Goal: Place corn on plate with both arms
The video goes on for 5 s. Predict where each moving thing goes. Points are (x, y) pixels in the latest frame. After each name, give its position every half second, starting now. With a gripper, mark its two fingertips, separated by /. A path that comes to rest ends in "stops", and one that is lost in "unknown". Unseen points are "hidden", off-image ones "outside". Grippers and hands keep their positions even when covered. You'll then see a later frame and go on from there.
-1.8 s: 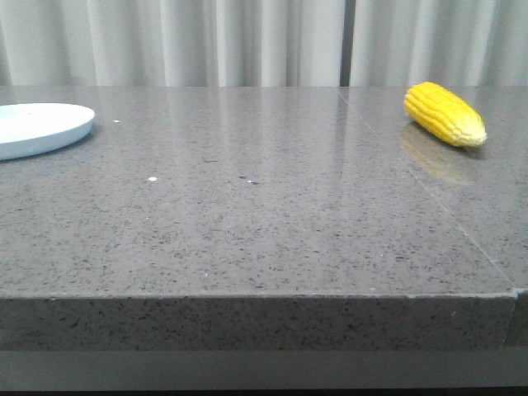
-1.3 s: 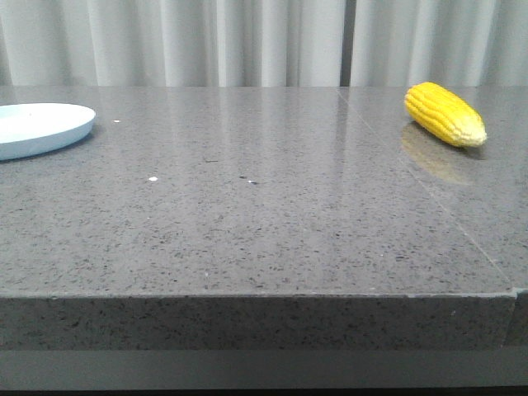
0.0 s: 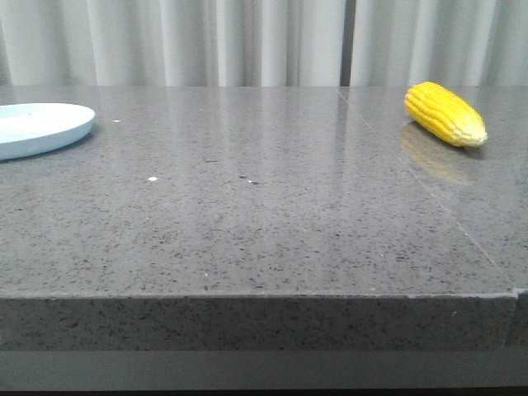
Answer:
light blue plate: (10, 131) (10, 131) (10, 131) (10, 131) (10, 131) (10, 131) (28, 127) (134, 89) (226, 128) (244, 157) (244, 157)
robot's left gripper: outside outside outside outside outside outside outside (68, 32)/(69, 32) (178, 84)/(179, 84) (159, 84)/(188, 79) outside

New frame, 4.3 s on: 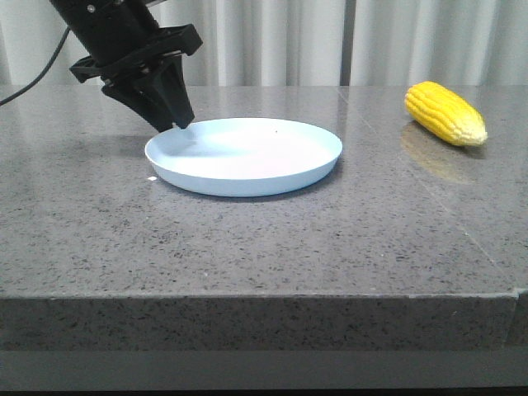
yellow corn cob: (446, 115) (446, 115) (446, 115) (446, 115) (446, 115) (446, 115) (446, 115) (446, 115) (446, 115) (448, 115) (418, 59)
robot's left gripper: (173, 93)/(190, 90) outside/(153, 1) outside outside outside stops
robot's right gripper: outside outside outside outside outside outside outside (448, 52)/(508, 54) (420, 112)/(472, 113) (427, 123)/(460, 124) (394, 71)/(427, 72)

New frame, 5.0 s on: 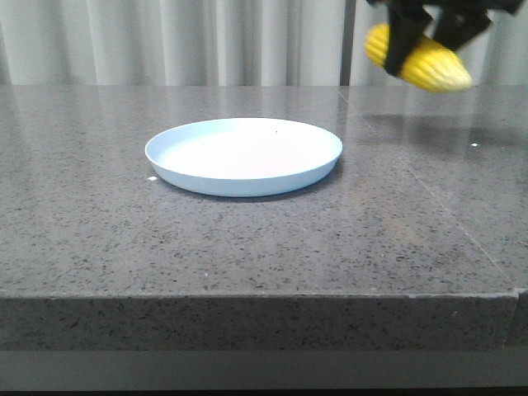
yellow corn cob: (417, 59) (288, 35) (268, 93) (256, 127) stops
robot's right gripper: (393, 70)/(426, 70) (266, 45)/(303, 49) (237, 120)/(281, 122) (238, 86)/(293, 88) outside outside outside outside outside stops

